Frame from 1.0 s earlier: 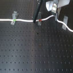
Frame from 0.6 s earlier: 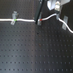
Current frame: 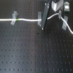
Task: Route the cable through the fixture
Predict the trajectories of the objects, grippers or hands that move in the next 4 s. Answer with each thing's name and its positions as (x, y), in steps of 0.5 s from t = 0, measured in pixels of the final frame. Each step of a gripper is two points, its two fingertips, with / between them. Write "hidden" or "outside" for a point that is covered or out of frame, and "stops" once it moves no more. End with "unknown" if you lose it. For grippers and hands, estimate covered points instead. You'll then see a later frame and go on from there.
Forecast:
white cable with colored marks: (39, 20) (39, 20) (39, 20) (39, 20) (39, 19) (40, 18) (40, 20) (40, 20) (39, 21)
robot gripper: (60, 19)/(60, 17) (60, 19)/(60, 17) (58, 19)/(59, 17) (58, 17)/(58, 15) (60, 15)/(61, 13) (64, 13)/(64, 12) (64, 14)/(63, 13) (62, 16)/(62, 14) (60, 18)/(60, 16)

